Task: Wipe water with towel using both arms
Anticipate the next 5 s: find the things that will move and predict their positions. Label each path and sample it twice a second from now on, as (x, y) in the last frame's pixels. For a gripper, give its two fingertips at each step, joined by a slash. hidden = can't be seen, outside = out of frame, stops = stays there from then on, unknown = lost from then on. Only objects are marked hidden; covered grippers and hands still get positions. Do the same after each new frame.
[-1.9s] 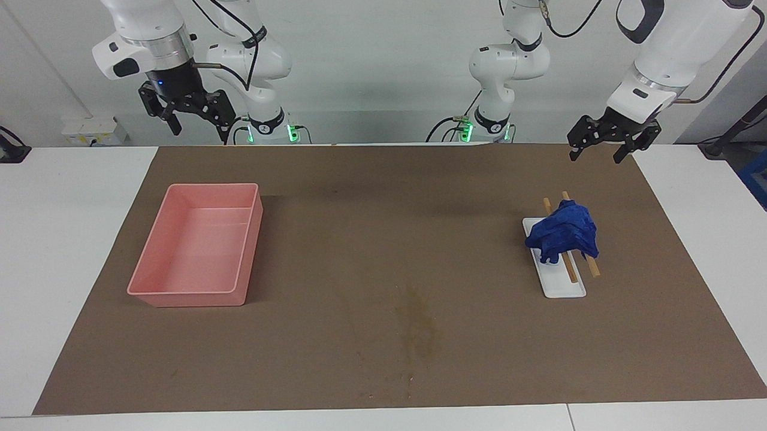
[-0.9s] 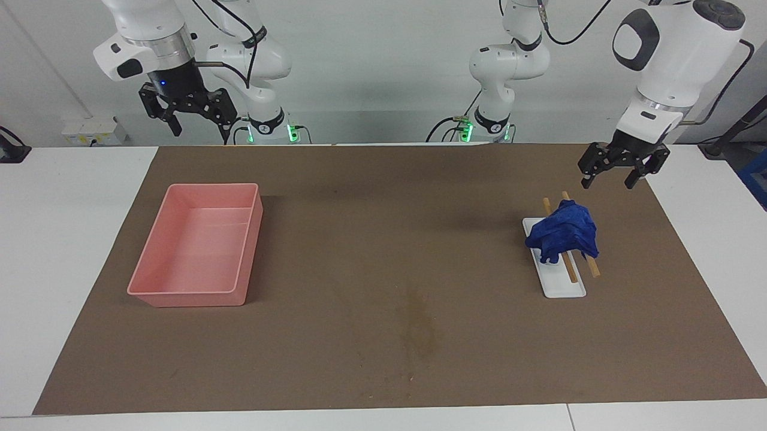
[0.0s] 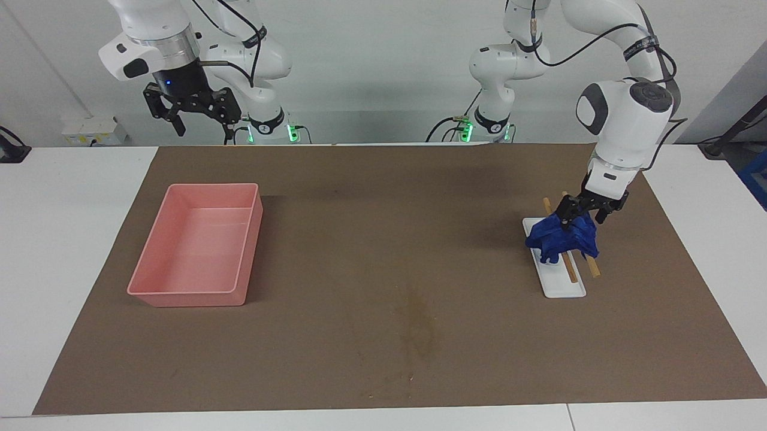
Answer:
blue towel: (563, 235) (562, 235) (557, 219) (535, 196) (503, 174) (477, 166) (449, 164) (436, 157) stops
robot's left gripper: (567, 228)/(599, 221) (572, 231)/(588, 227) (578, 212)/(584, 211) (553, 198)/(557, 195) (523, 170)/(523, 165) (494, 162)/(494, 156) (463, 161)/(462, 154) (450, 146)/(449, 140) (450, 143)/(449, 137) stops
robot's right gripper: (184, 133)/(229, 136) (184, 133)/(230, 136) (184, 133)/(230, 137) (205, 133)/(248, 134) (263, 129)/(293, 137) (347, 120)/(362, 137) (408, 118)/(413, 141) (434, 123)/(438, 148) (432, 139)/(433, 163) (439, 146)/(441, 158) (436, 151)/(438, 156)

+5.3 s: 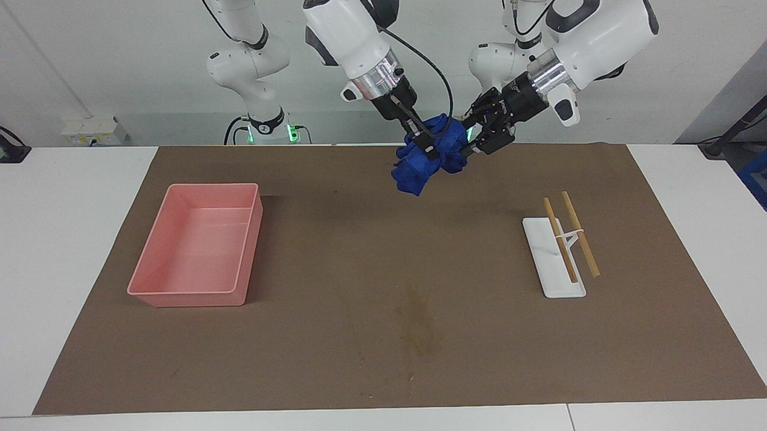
blue towel: (430, 154) (433, 190) (423, 262) (412, 324) (412, 344) (415, 340) (417, 332) (416, 312) (409, 282) (397, 256) (369, 232)
robot's left gripper: (464, 154)/(460, 132) (494, 167)/(501, 148) (546, 177)/(571, 169) (560, 163)/(599, 162) (565, 167)/(607, 170) stops
robot's right gripper: (433, 154)/(436, 158) (437, 187)/(440, 189) (424, 270)/(430, 271) (418, 331)/(425, 331) (416, 343)/(424, 342) (423, 333)/(429, 331) (423, 329)/(430, 327) (419, 306)/(425, 305) (413, 276)/(420, 275) (397, 245)/(403, 245) (368, 227)/(374, 228)

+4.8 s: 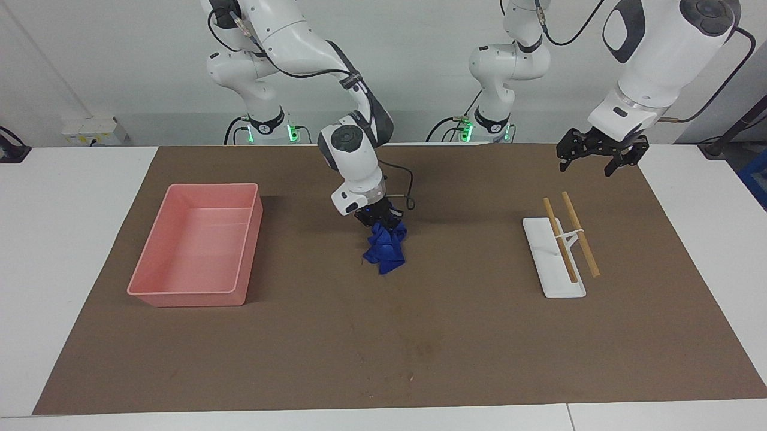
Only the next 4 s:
blue towel: (386, 244) (344, 217) (282, 205) (231, 212) (221, 226) stops
robot's right gripper: (384, 234)/(390, 235) (346, 213)/(353, 214) (280, 197)/(287, 198) (225, 209)/(232, 210) (204, 231)/(211, 232) (215, 224)/(223, 225) (200, 210)/(233, 211) (193, 184)/(232, 189) (172, 162)/(215, 169)

